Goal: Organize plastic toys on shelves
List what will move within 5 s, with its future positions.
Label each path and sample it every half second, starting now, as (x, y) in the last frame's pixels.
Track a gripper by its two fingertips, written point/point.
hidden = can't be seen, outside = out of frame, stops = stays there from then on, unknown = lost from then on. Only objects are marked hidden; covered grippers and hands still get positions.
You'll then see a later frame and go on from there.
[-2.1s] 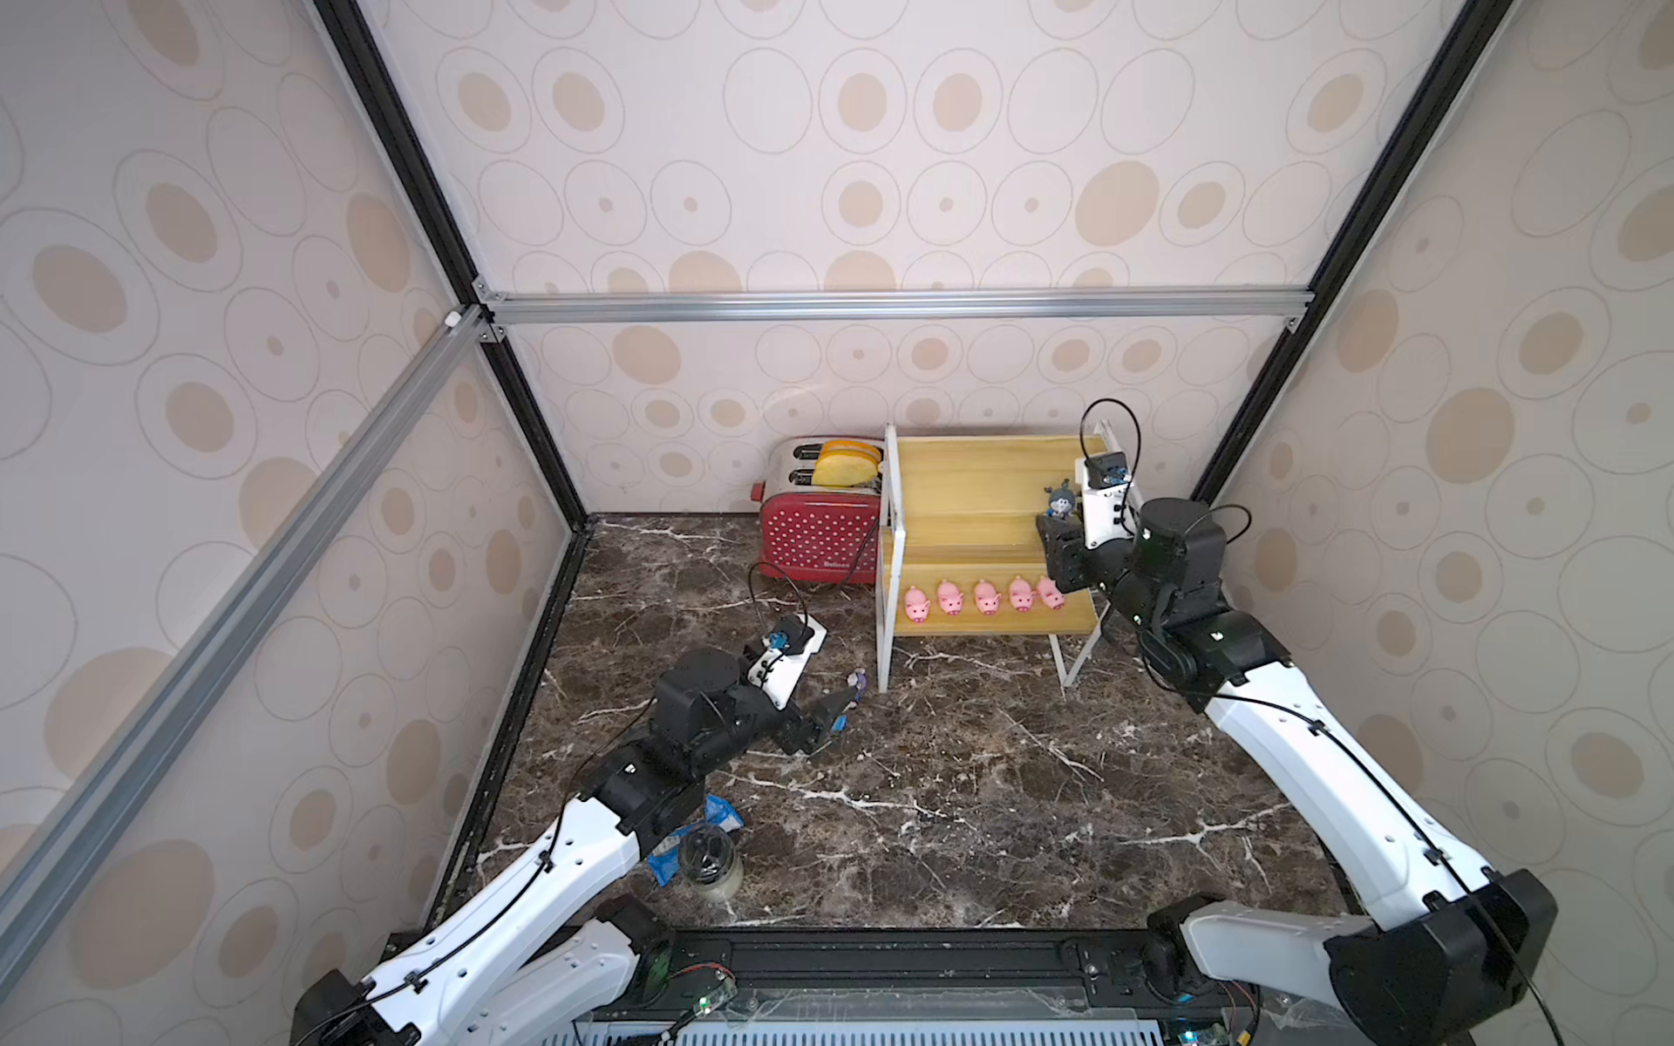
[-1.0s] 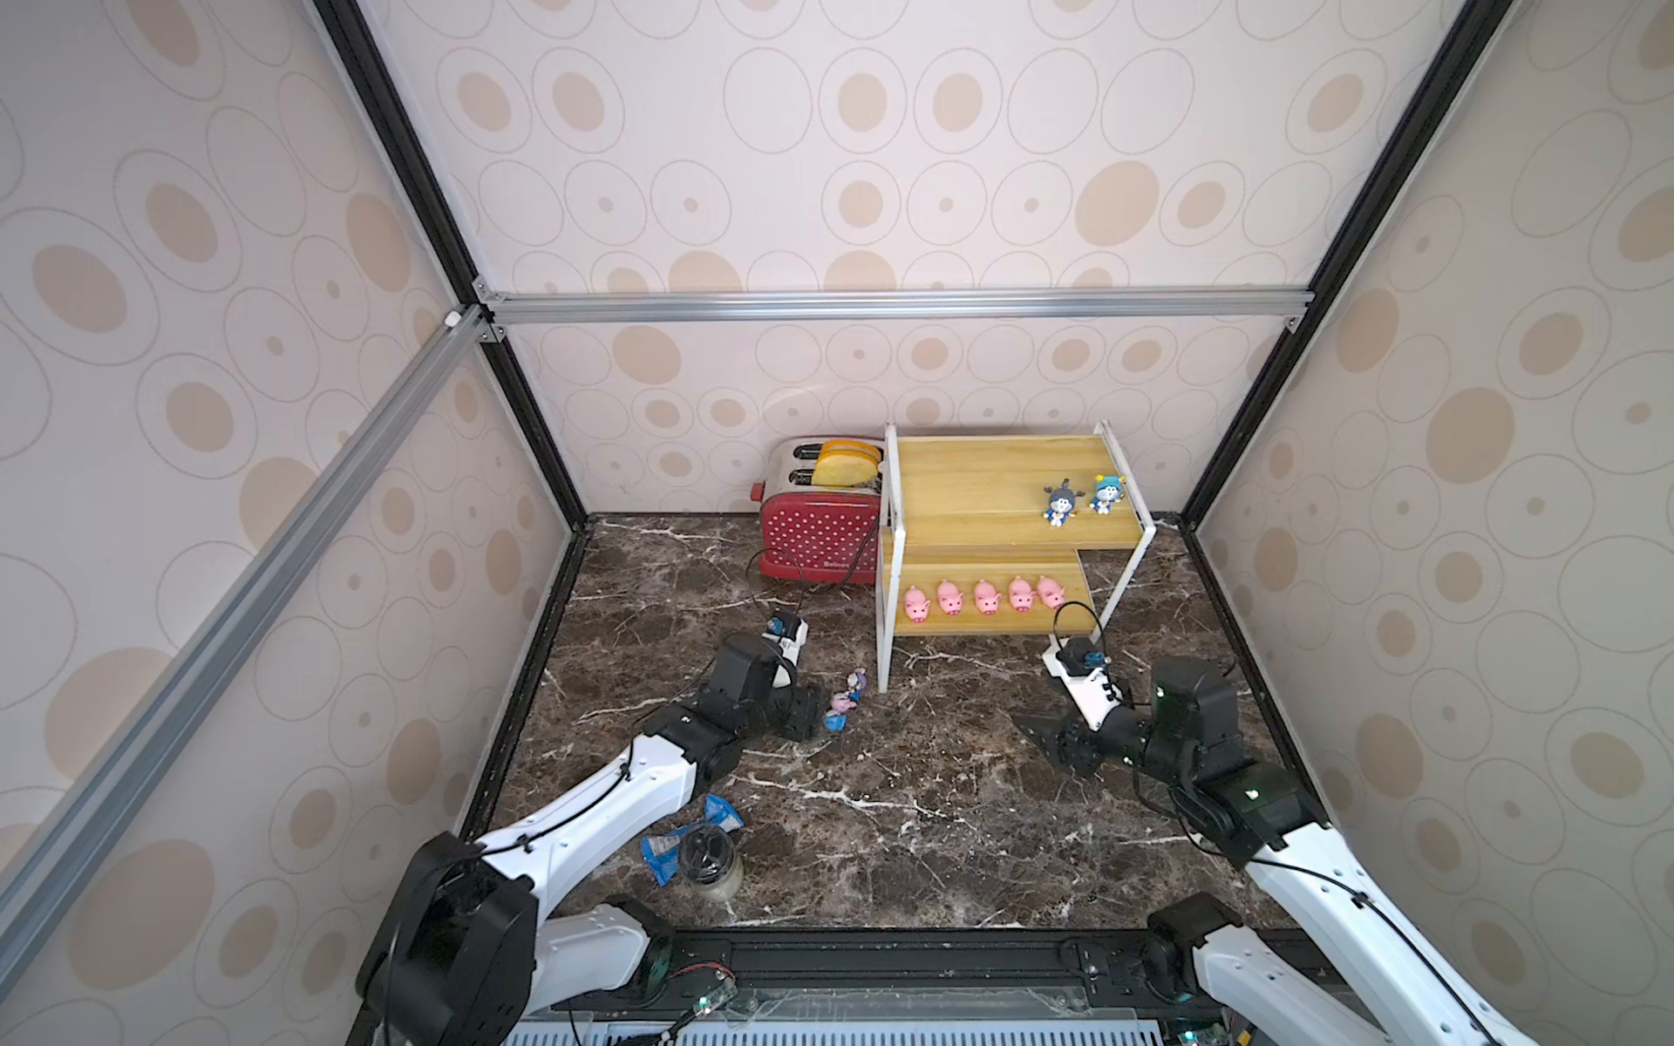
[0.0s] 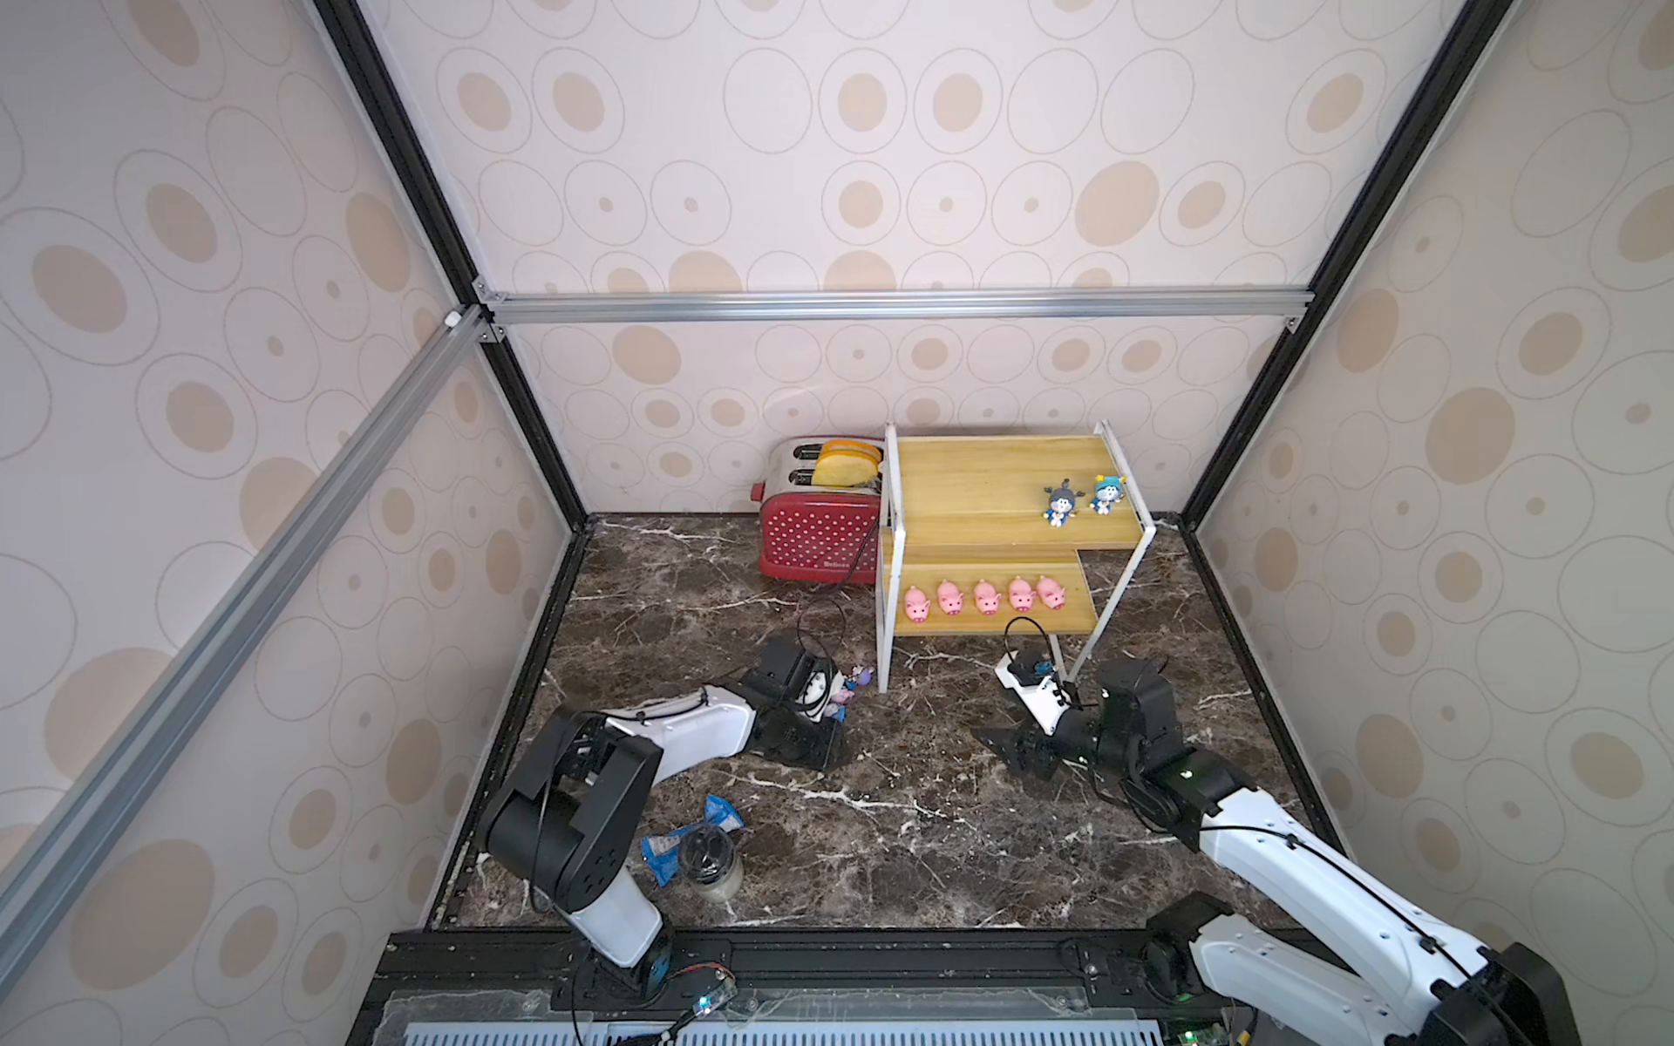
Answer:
blue and white figurine: (837, 717) (834, 717) (832, 724) (835, 722) (840, 724) (842, 730) (866, 679) (900, 625) (902, 612) (913, 607) (916, 610)
robot's left gripper: (832, 755)/(849, 756) (821, 692)/(844, 697) (828, 719)/(847, 722) (821, 734)/(840, 733) (835, 737)/(853, 737) (838, 744)/(846, 744) (860, 694)/(868, 698) (896, 638)/(904, 644) (899, 622)/(909, 628) stops
robot's right gripper: (973, 728)/(1000, 696) (969, 727)/(996, 695) (960, 739)/(991, 699) (950, 746)/(981, 705) (951, 744)/(982, 704) (950, 743)/(982, 705) (924, 692)/(946, 670) (934, 609)/(956, 598) (916, 603)/(951, 603) (895, 598)/(923, 599) (891, 592)/(915, 593)

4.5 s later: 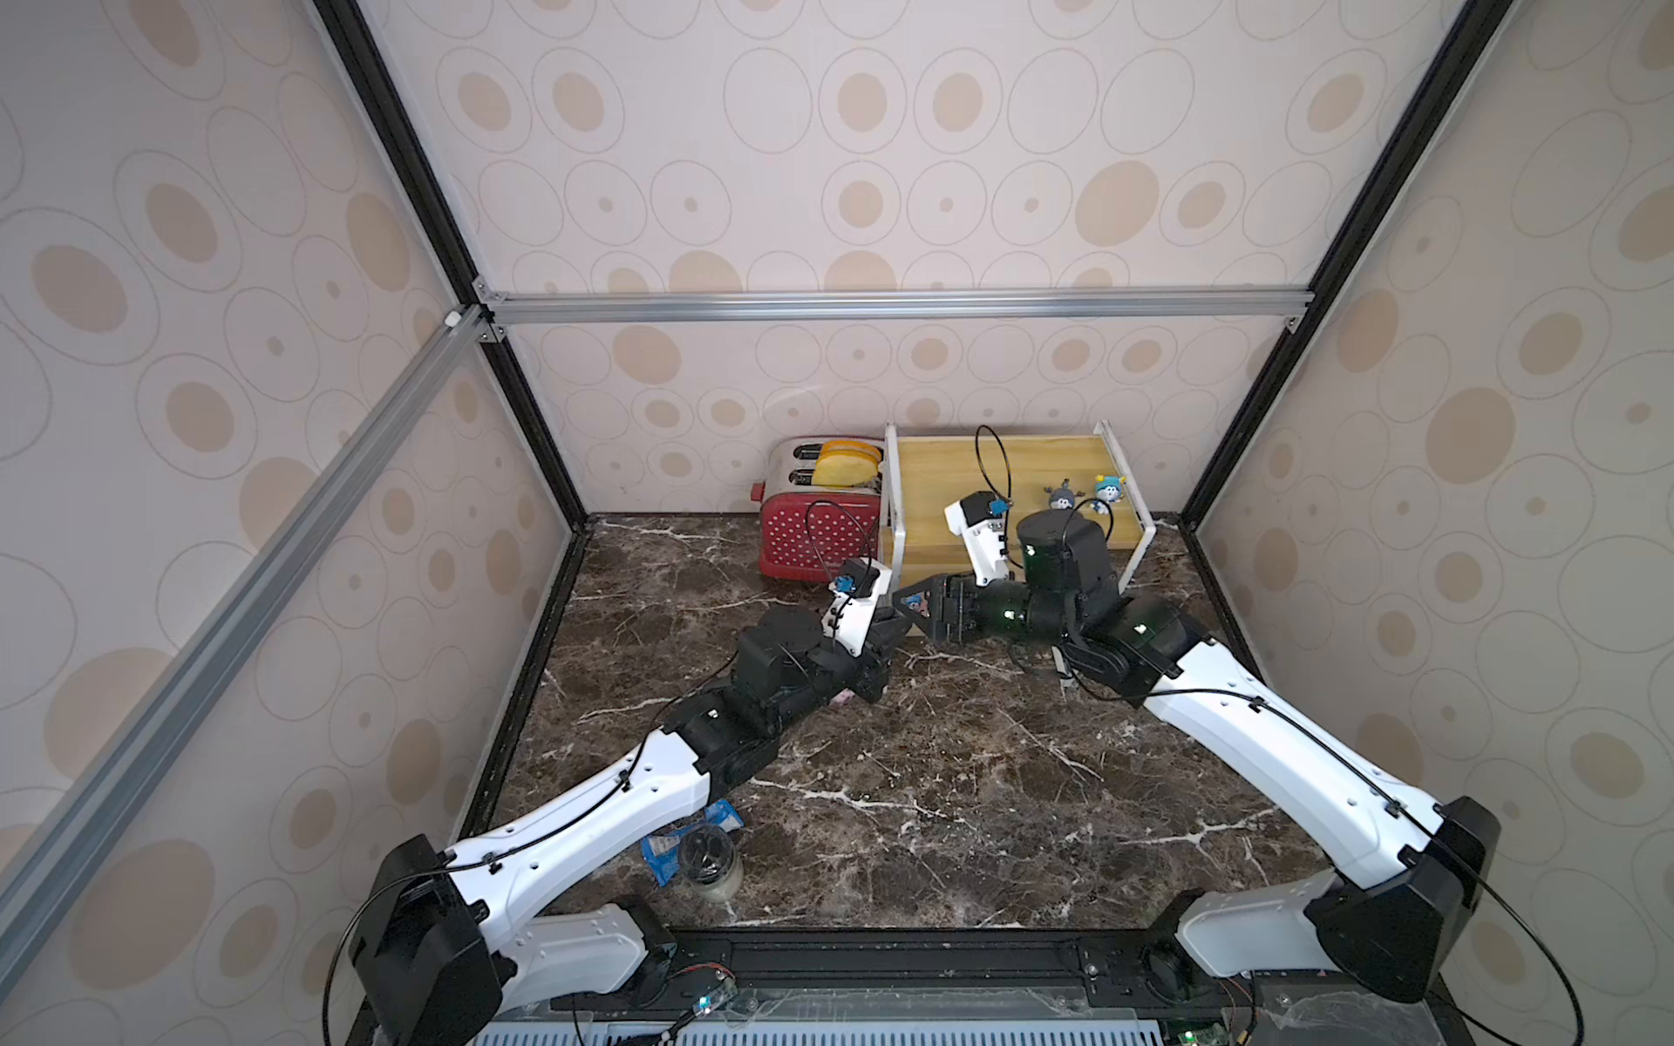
blue and white figurine: (913, 607) (916, 610) (922, 610) (934, 611) (985, 558) (1011, 523) stops
robot's left gripper: (901, 617)/(910, 623) (903, 618)/(912, 624) (911, 623)/(920, 630) (911, 620)/(926, 630) (893, 595)/(937, 628) (884, 588)/(942, 629) (868, 595)/(928, 631) stops
robot's right gripper: (895, 598)/(923, 599) (891, 592)/(915, 593) (900, 604)/(917, 602) (912, 603)/(923, 600) (967, 548)/(979, 538) (1004, 507)/(1019, 498) stops

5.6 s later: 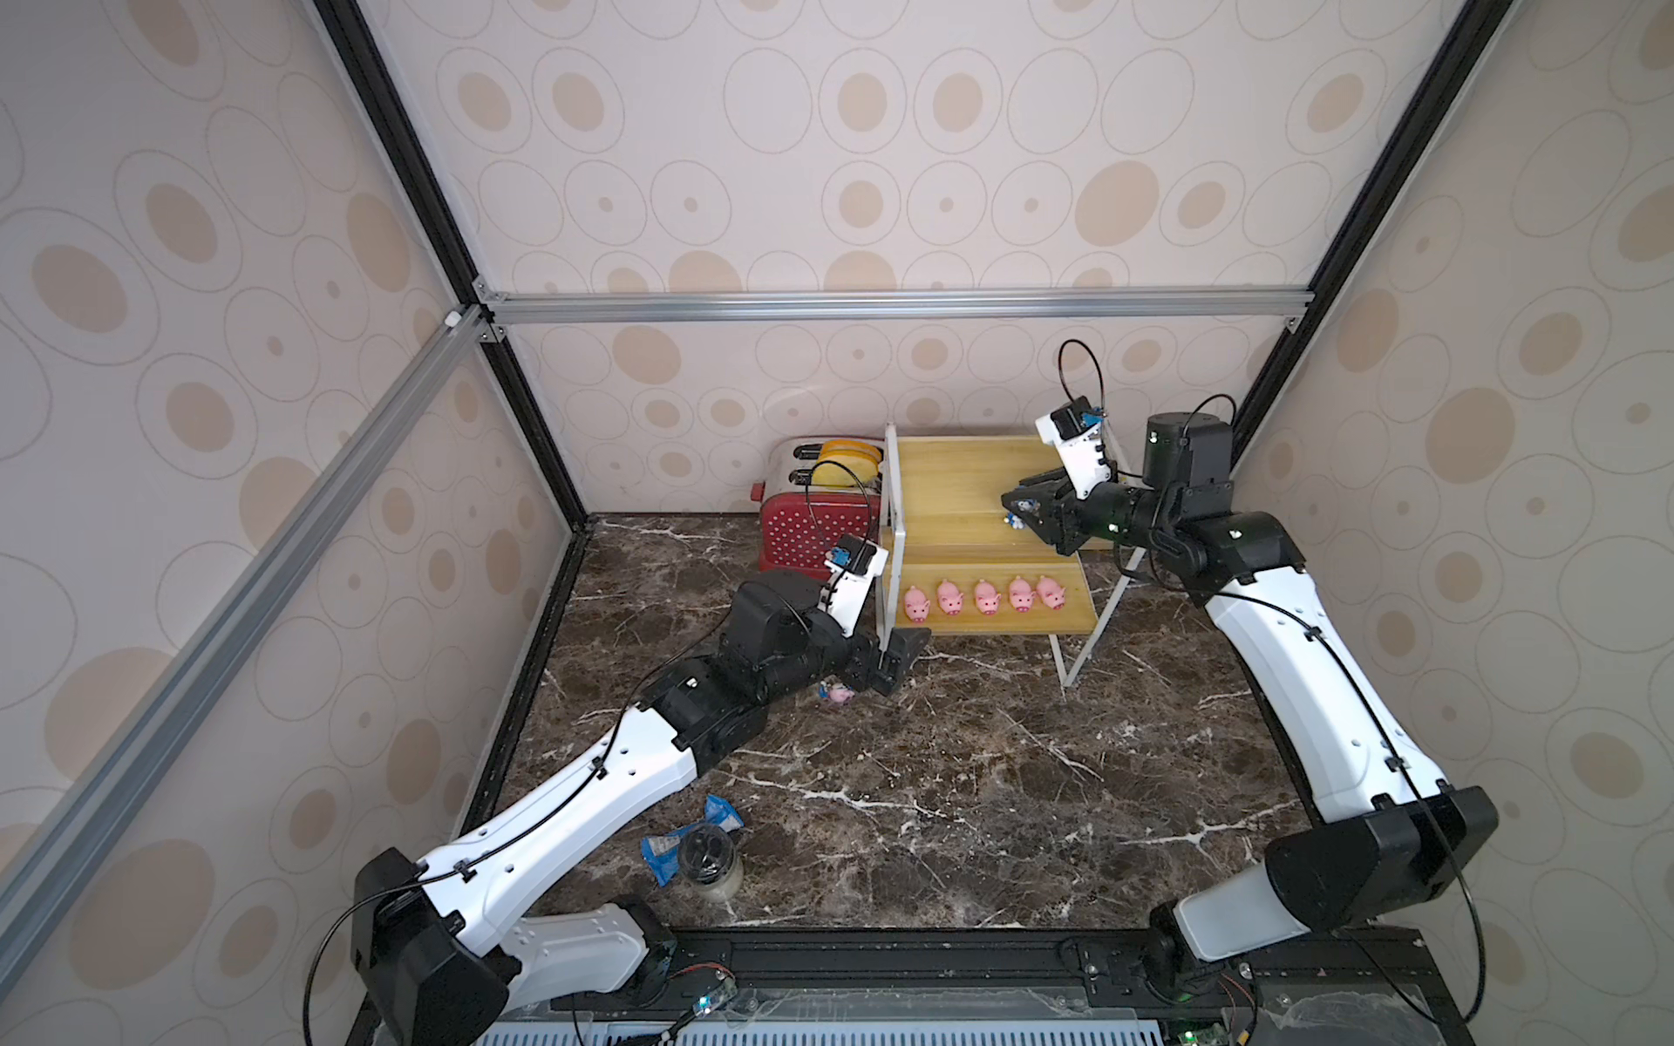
robot's left gripper: (867, 599)/(927, 633) (867, 600)/(927, 634) (867, 601)/(927, 635) (867, 601)/(927, 635) (864, 604)/(923, 636) (791, 646)/(830, 652) (805, 672)/(834, 666) (826, 691)/(830, 690) (836, 734)/(845, 732) (790, 705)/(818, 701) (836, 694)/(849, 696)
robot's right gripper: (1005, 499)/(1019, 491) (1003, 501)/(1017, 493) (1002, 504)/(1019, 496) (999, 506)/(1021, 494) (997, 499)/(1023, 485) (1043, 521)/(1080, 488) (1016, 659)/(1052, 635) (1007, 695)/(1040, 671) (986, 710)/(1016, 690) (962, 732)/(990, 704) (946, 747)/(973, 715)

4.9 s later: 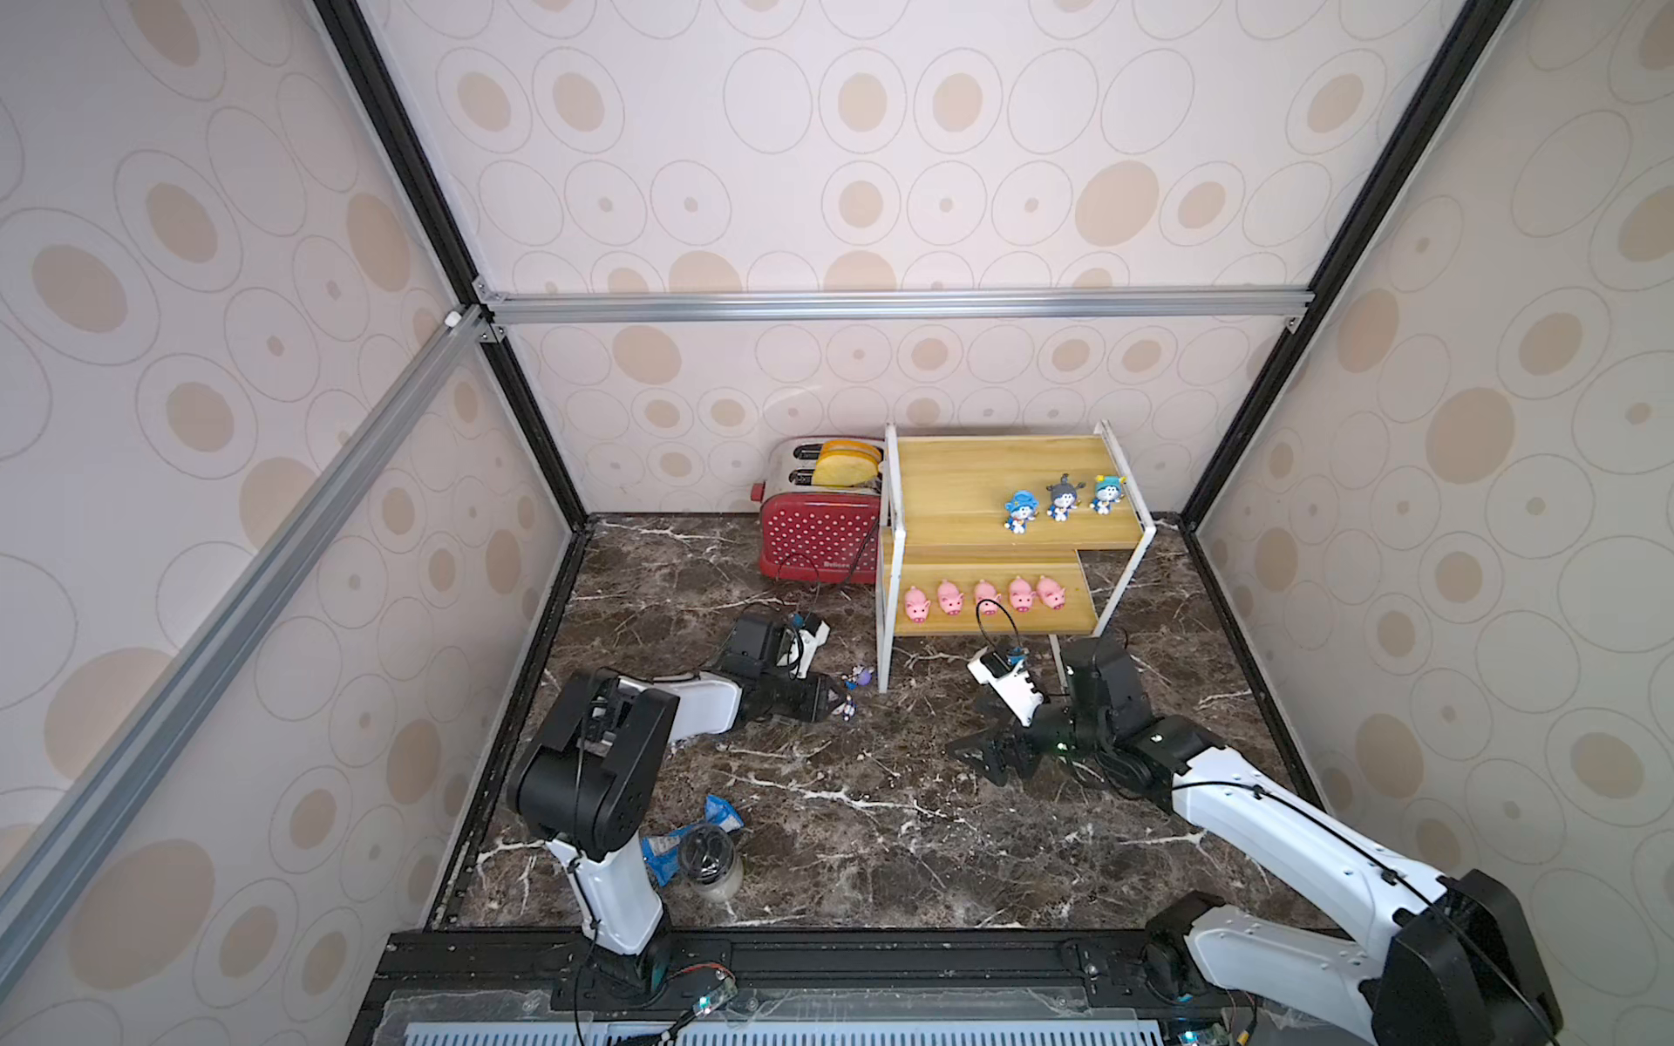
pink and white figurine: (840, 706) (876, 727) (868, 743) (868, 745) hidden hidden hidden hidden hidden hidden hidden
robot's left gripper: (827, 694)/(843, 697) (864, 716)/(865, 716) (861, 728)/(861, 728) (863, 729)/(863, 729) (863, 740)/(863, 740) (863, 745)/(863, 745) (861, 746)/(861, 746) (845, 734)/(863, 731) stops
robot's right gripper: (947, 745)/(974, 712) (940, 754)/(967, 721) (909, 772)/(928, 729) (882, 773)/(892, 733) (869, 770)/(878, 732) (864, 775)/(868, 742) (864, 773)/(867, 752) (868, 775)/(873, 756) (881, 781)/(891, 760) stops

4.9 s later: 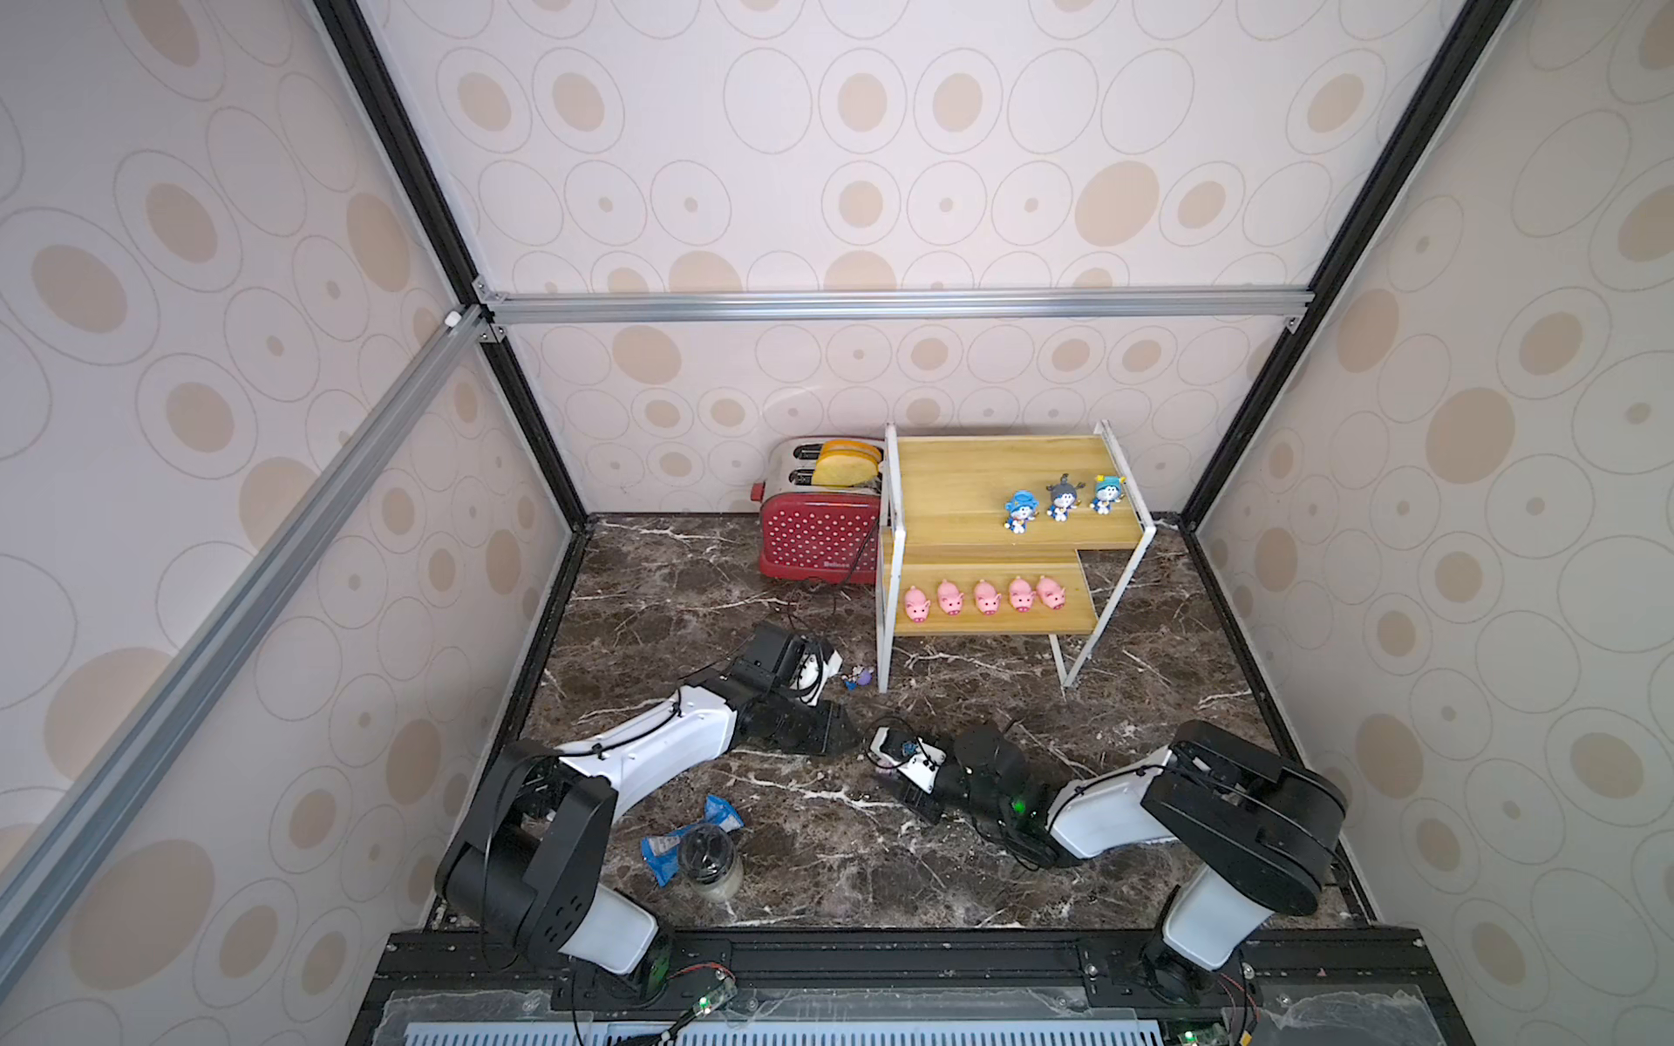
robot's left gripper: (838, 741)/(860, 741) (832, 736)/(856, 737) (806, 690)/(834, 699) (780, 619)/(829, 648) (804, 589)/(858, 625) (818, 585)/(876, 621) stops
robot's right gripper: (872, 776)/(887, 748) (873, 773)/(883, 754) (882, 770)/(890, 754) (916, 649)/(930, 635) (944, 522)/(965, 511) (966, 491)/(987, 485) (962, 494)/(985, 489) (962, 496)/(986, 492) (958, 496)/(988, 492) (951, 498)/(989, 492) (948, 505)/(1000, 489)

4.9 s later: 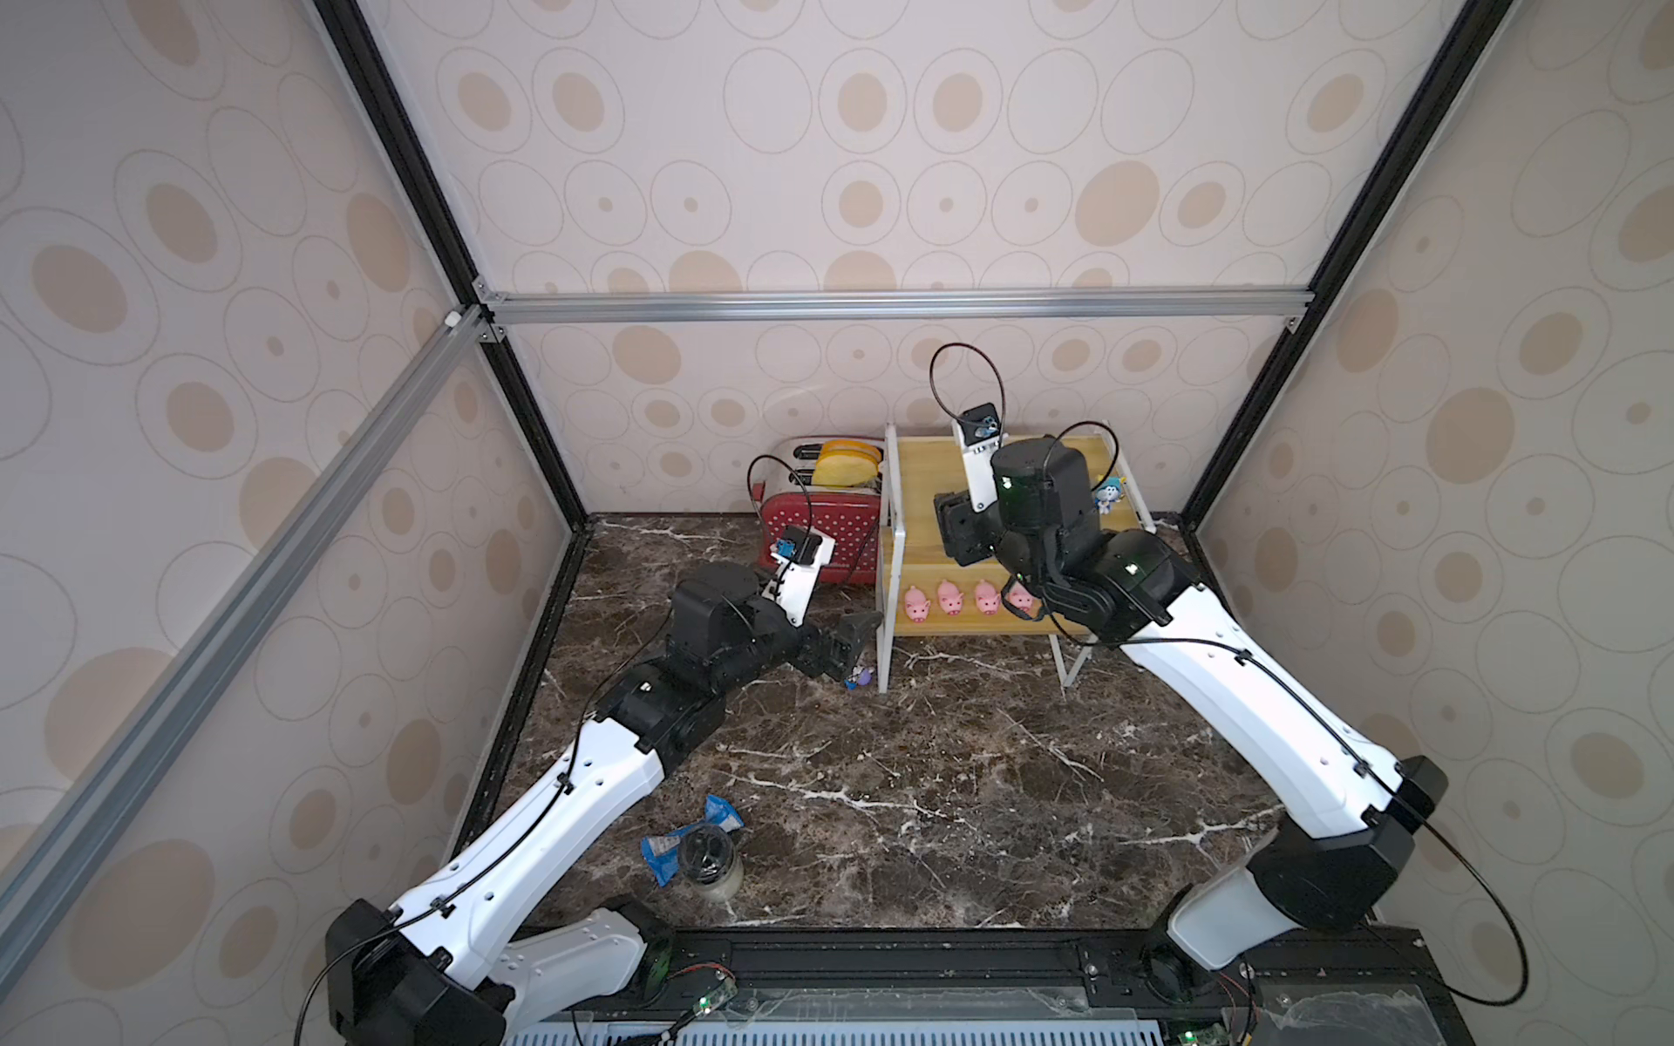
purple and white figurine: (858, 680) (858, 680) (858, 680) (858, 680) (858, 680) (858, 680) (858, 680) (858, 680) (858, 680) (864, 694) (875, 720)
robot's left gripper: (824, 584)/(881, 618) (827, 587)/(884, 621) (826, 587)/(883, 623) (826, 588)/(883, 625) (827, 589)/(883, 625) (827, 589)/(883, 626) (828, 589)/(883, 626) (785, 609)/(846, 622) (819, 663)/(845, 663) (854, 668)/(863, 667) (861, 727)/(869, 726)
robot's right gripper: (938, 497)/(986, 486) (970, 573)/(1020, 534) (945, 605)/(986, 551) (938, 595)/(980, 541) (938, 590)/(981, 536) (934, 591)/(976, 537) (928, 588)/(971, 535) (953, 620)/(992, 561) (986, 697)/(1026, 644) (983, 713)/(1023, 665) (962, 731)/(997, 689)

